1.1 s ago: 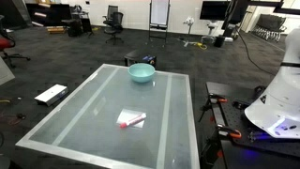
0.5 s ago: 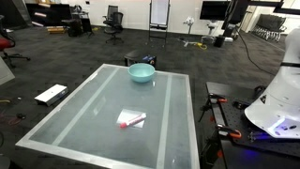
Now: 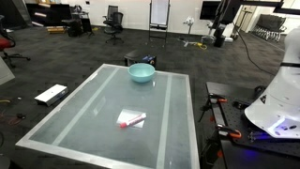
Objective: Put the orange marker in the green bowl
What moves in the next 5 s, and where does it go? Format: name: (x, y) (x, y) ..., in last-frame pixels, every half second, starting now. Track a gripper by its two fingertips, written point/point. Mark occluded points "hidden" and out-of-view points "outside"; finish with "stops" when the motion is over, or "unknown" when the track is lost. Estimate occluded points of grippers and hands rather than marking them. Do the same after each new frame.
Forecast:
gripper: (213, 29)/(216, 36) (193, 36)/(201, 46) (165, 50)/(174, 63) (151, 68)/(161, 82) (148, 81)/(158, 95) (148, 81)/(158, 94) (142, 86)/(151, 100) (135, 95)/(145, 109) (129, 105)/(139, 118) (127, 112)/(137, 124) (128, 118)/(132, 124)

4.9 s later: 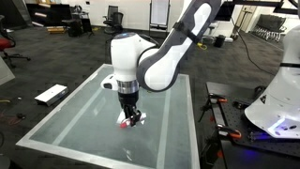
orange-capped marker: (133, 121) (133, 119) (133, 115) (130, 95) (134, 76) (140, 60) (143, 54) (142, 56) (140, 61) (139, 66) (141, 73)
gripper: (127, 117)/(133, 124) (129, 120)/(131, 123) (129, 115)/(130, 118) (126, 94)/(127, 97) (131, 74)/(131, 77) (137, 58)/(136, 59) (141, 51)/(140, 53) (140, 54)/(139, 55) (138, 58)/(137, 60) (136, 65)/(135, 66) (132, 62)/(130, 66)

